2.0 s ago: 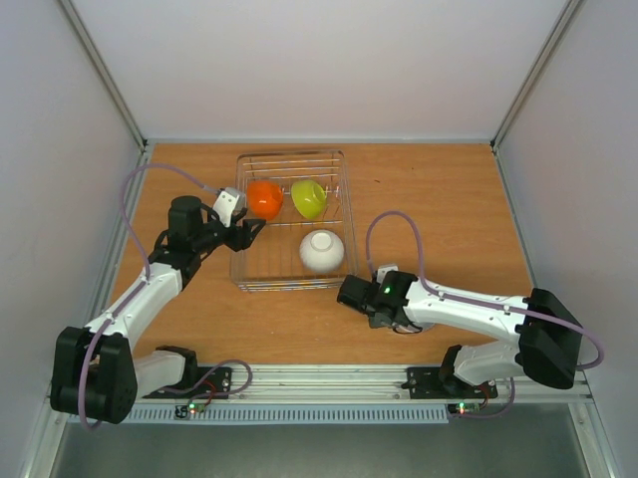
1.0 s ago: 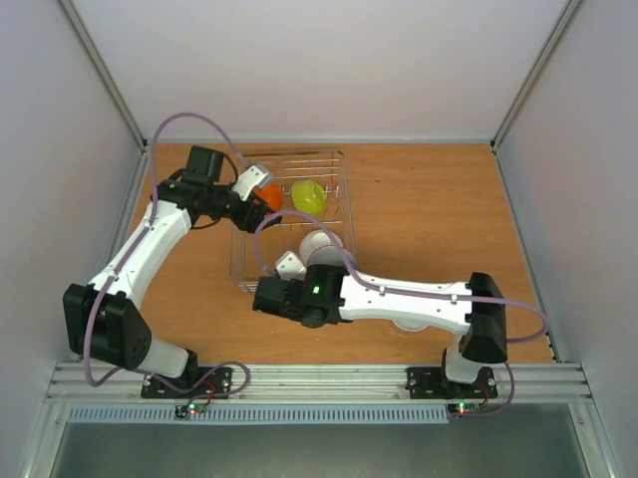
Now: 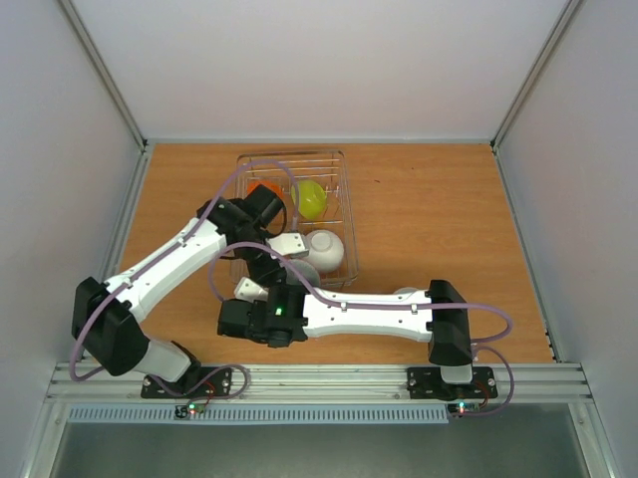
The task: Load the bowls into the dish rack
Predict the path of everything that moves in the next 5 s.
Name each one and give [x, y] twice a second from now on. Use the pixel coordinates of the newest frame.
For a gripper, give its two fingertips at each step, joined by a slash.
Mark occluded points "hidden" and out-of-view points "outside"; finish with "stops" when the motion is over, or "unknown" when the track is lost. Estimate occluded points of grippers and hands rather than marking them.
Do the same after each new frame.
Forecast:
grey patterned bowl: [296, 279] [293, 284] [290, 290] [285, 259] [278, 256] [279, 250] [278, 253] [277, 258] [284, 247] [287, 239] [282, 240]
robot's left gripper: [278, 263]/[284, 284] [288, 272]/[288, 274] [290, 271]/[291, 273] [288, 239]/[288, 240] [276, 236]/[276, 237] [276, 233]/[276, 233] [276, 237]/[276, 238] [276, 240]/[276, 241] [274, 228]/[277, 242] [215, 191]/[239, 198] [177, 186]/[209, 187]
robot's right gripper: [276, 298]/[276, 298] [269, 300]/[270, 300] [282, 296]/[310, 270] [303, 277]/[338, 254] [294, 250]/[317, 243] [282, 255]/[302, 249] [282, 256]/[303, 248] [278, 256]/[294, 251] [280, 252]/[298, 246] [268, 242]/[293, 229] [269, 245]/[288, 228]

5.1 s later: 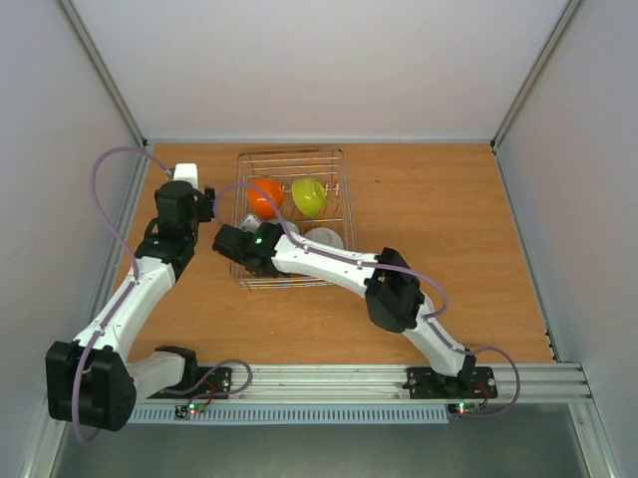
grey patterned bowl: [281, 240] [282, 244] hidden hidden [277, 262] stops
small white bowl: [411, 309] [411, 309] [411, 309] [411, 309] [411, 309] [411, 309] [411, 309] [400, 306] [335, 290] [301, 301] [294, 301]
large white bowl: [323, 248] [325, 248] [327, 253] [330, 259] stops
robot's left gripper: [171, 186]/[205, 186] [165, 184]/[200, 183] [165, 184]/[200, 183] [165, 183]/[200, 182] [197, 187]/[226, 192] [214, 191]/[241, 200] [215, 191]/[242, 200] [225, 194]/[250, 204] [271, 215]/[286, 234] [293, 252]/[298, 276] [290, 272]/[291, 296]
robot's right gripper: [270, 246]/[287, 228] [272, 251]/[287, 233] [267, 255]/[290, 230] [258, 253]/[288, 227] [333, 227]/[356, 222] [384, 287]/[396, 287] [383, 304]/[393, 303] [380, 300]/[380, 300] [311, 305]/[311, 305] [282, 318]/[282, 318] [275, 319]/[275, 319]

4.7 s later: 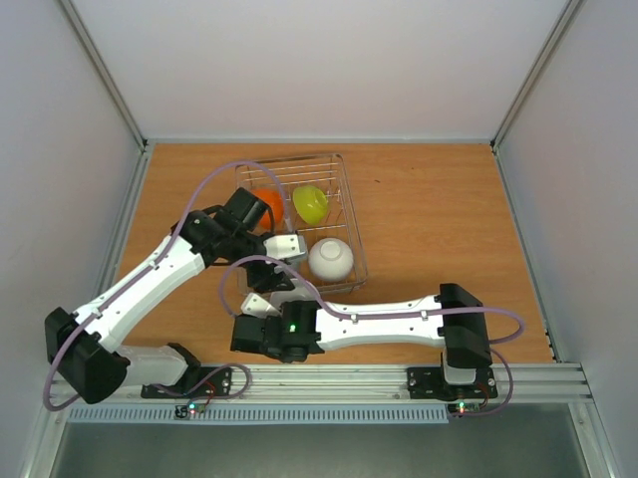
small white bowl: [296, 300] [293, 301] [290, 297] [287, 300] [289, 294] [289, 291] [289, 291] [288, 290] [288, 289] [296, 277] [306, 263]
robot's left gripper: [292, 264]/[294, 288] [289, 273]/[290, 297] [290, 282]/[290, 284] [291, 285]/[291, 286] [295, 277]/[296, 277] [295, 267]/[295, 268] [292, 266]/[293, 267] [291, 265]/[291, 266] [290, 263]/[290, 264] [283, 239]/[291, 266] [220, 187]/[250, 204]
robot's right gripper: [276, 317]/[276, 317] [273, 320]/[273, 320] [268, 314]/[268, 314] [264, 316]/[274, 304] [289, 302]/[319, 277] [297, 281]/[318, 271] [292, 281]/[312, 274] [296, 281]/[318, 275] [291, 287]/[301, 284] [296, 275]/[312, 267] [297, 262]/[317, 248]

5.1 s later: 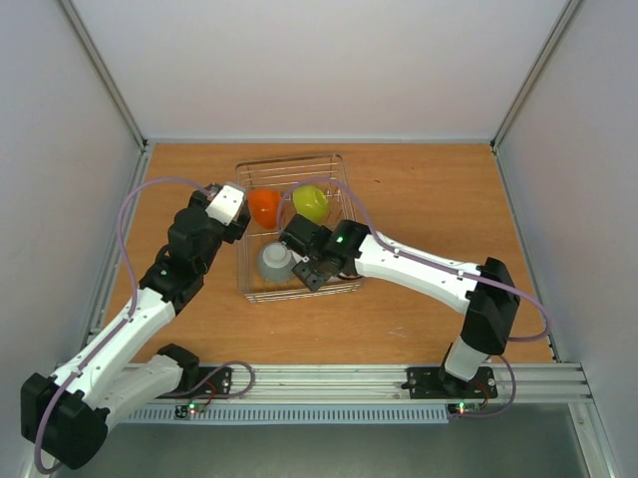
grey patterned bowl: [278, 261] [277, 261] [272, 263] [260, 268] [258, 269] [260, 272] [265, 274] [267, 275] hidden hidden hidden
small white bowl: [309, 259] [305, 258] hidden hidden hidden hidden [296, 286] [294, 295] [291, 295] [290, 292] [292, 280]
wire dish rack: [299, 226] [299, 226] [298, 227] [292, 231] [291, 233] [295, 237] [303, 243] [308, 247] stops
orange bowl: [265, 207] [265, 207] [265, 208] [263, 211] [263, 213] [266, 215] [278, 217] [285, 219] stops
lime green bowl: [310, 204] [310, 204] [310, 205] [308, 210] [308, 211] [311, 215] [324, 222] [330, 226] stops
large white bowl: [334, 259] [333, 254] [329, 246] [326, 250] [325, 249] [327, 254] [333, 263] [336, 272] [335, 276] stops
robot's left gripper: [213, 184]/[245, 200] [210, 184]/[244, 200] [208, 185]/[243, 200] [207, 183]/[242, 198] [206, 183]/[242, 198] [205, 183]/[241, 198] [204, 183]/[241, 199] [203, 183]/[241, 199] [201, 182]/[239, 198] [187, 178]/[228, 191] [184, 179]/[225, 190]
robot's right gripper: [303, 267]/[321, 252] [306, 271]/[320, 252] [301, 273]/[311, 253] [290, 280]/[299, 259] [294, 278]/[305, 250] [295, 282]/[310, 247] [285, 295]/[301, 260] [277, 302]/[294, 267] [254, 294]/[263, 274] [260, 295]/[260, 295] [267, 276]/[267, 276]

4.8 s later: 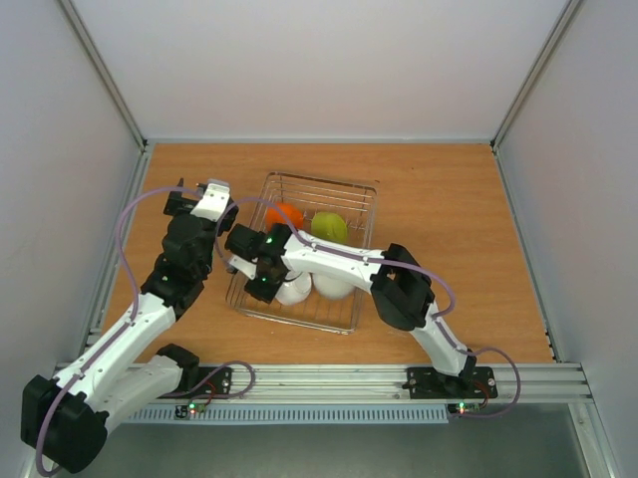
small white bowl: [292, 286] [293, 269] hidden [295, 256] [296, 254] [297, 252] [297, 251] [294, 248] stops
large white bowl: [334, 278] [335, 277] [335, 276] [337, 271] [338, 268] [339, 266] [339, 266] [336, 265] stops
robot's right gripper: [261, 285]/[261, 285] [270, 273]/[270, 273] [259, 287]/[276, 260] [277, 285]/[295, 255] [282, 282]/[301, 253] [283, 276]/[304, 250] [288, 271]/[310, 252] [293, 260]/[298, 255] [286, 266]/[304, 248] [277, 268]/[300, 247] [273, 261]/[300, 245]

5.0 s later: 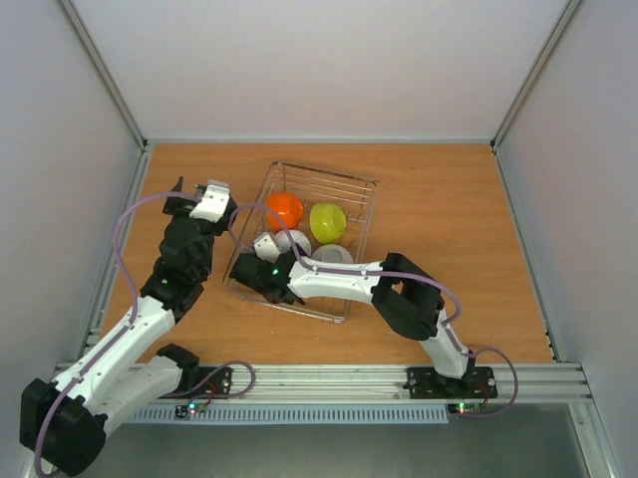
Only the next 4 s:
small white bowl: [292, 248] [293, 246] [298, 239] [295, 268] hidden hidden [293, 292] stops
robot's left gripper: [181, 177]/[224, 189] [182, 177]/[224, 189] [182, 177]/[224, 189] [182, 177]/[224, 189] [182, 177]/[225, 189] [183, 177]/[225, 189] [182, 177]/[225, 189] [192, 181]/[232, 196] [209, 184]/[245, 204]
robot's right gripper: [275, 260]/[300, 245] [281, 255]/[300, 245] [286, 251]/[304, 239] [290, 279]/[303, 260] [288, 286]/[298, 265] [285, 288]/[301, 256] [288, 295]/[307, 262] [351, 229]/[371, 226] [384, 228]/[414, 234]

